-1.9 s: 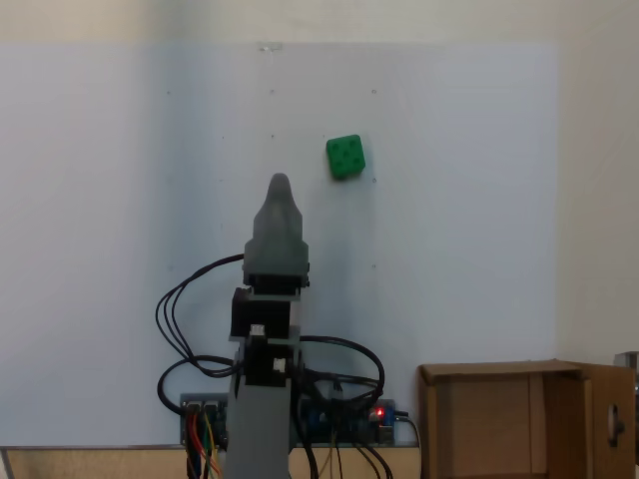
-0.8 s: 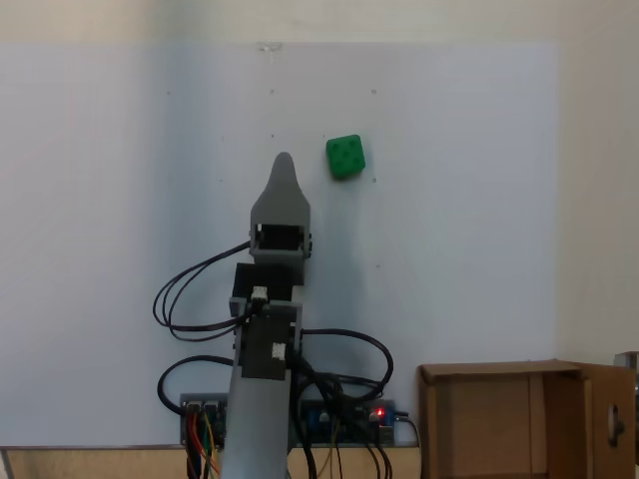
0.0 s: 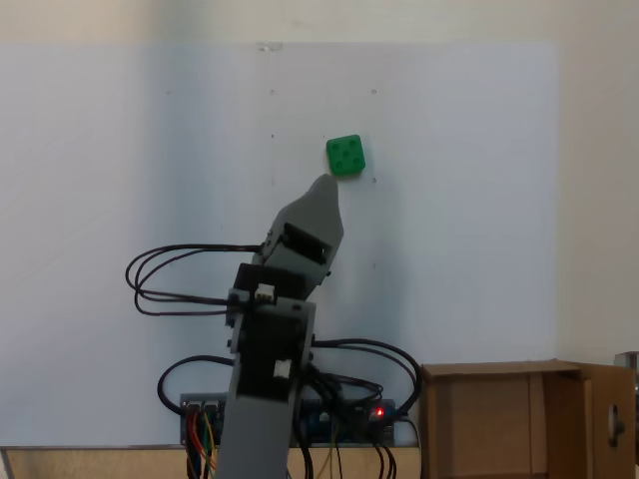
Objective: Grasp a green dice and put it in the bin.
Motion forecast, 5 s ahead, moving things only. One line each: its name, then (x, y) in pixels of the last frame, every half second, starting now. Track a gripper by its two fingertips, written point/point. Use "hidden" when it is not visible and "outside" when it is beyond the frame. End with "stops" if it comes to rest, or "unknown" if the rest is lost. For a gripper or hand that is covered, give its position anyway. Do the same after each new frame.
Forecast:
grey robot gripper: (327, 176)/(326, 182) (358, 154)/(353, 166) (355, 143)/(346, 169) (344, 125)/(341, 164) (332, 108)/(336, 159) (329, 100)/(336, 160) (339, 106)/(341, 168) (348, 110)/(346, 175) (354, 108)/(348, 176) (355, 117)/(347, 184) (352, 104)/(346, 173)

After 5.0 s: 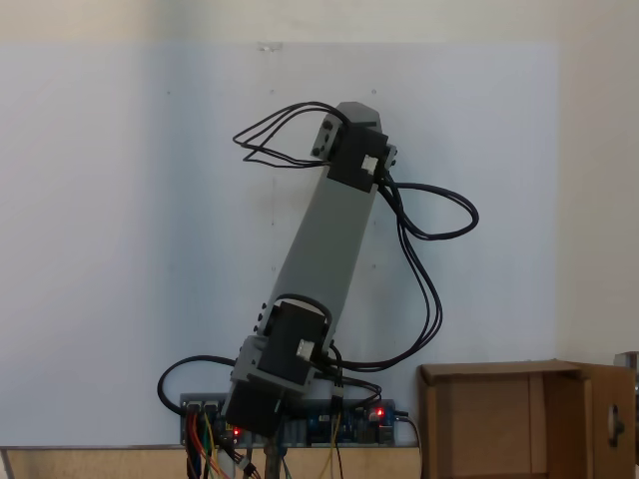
green dice: hidden hidden hidden hidden hidden hidden (510, 318) (479, 421) (476, 408) (504, 412) (517, 403)
grey robot gripper: (352, 104)/(346, 173) (350, 124)/(345, 173) (350, 137)/(346, 174) (354, 139)/(349, 176) (358, 142)/(353, 179) (422, 205)/(407, 236) (525, 309)/(494, 329) (498, 418)/(460, 426) (496, 403)/(457, 411) (522, 408)/(484, 416) (535, 408)/(479, 415)

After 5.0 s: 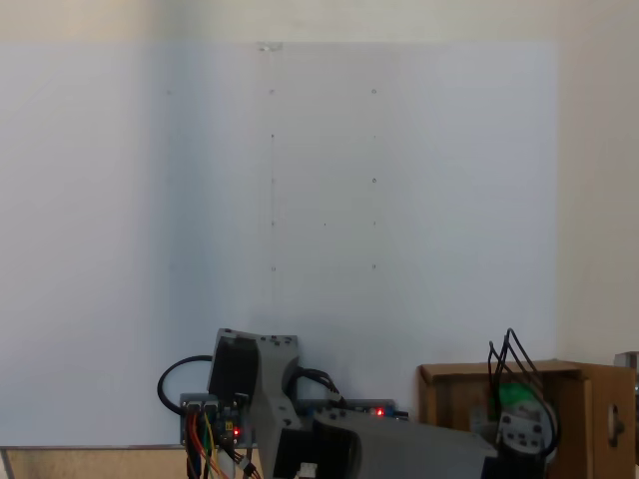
green dice: (517, 403) hidden (520, 423) stops
grey robot gripper: (535, 408)/(479, 415) (602, 411)/(542, 420) (597, 238)/(559, 261) (475, 199)/(452, 215) (353, 159)/(345, 168) (279, 130)/(280, 135) (276, 123)/(278, 127) (275, 140)/(279, 139) (273, 156)/(279, 151) (272, 165)/(279, 159) (265, 172)/(274, 163)

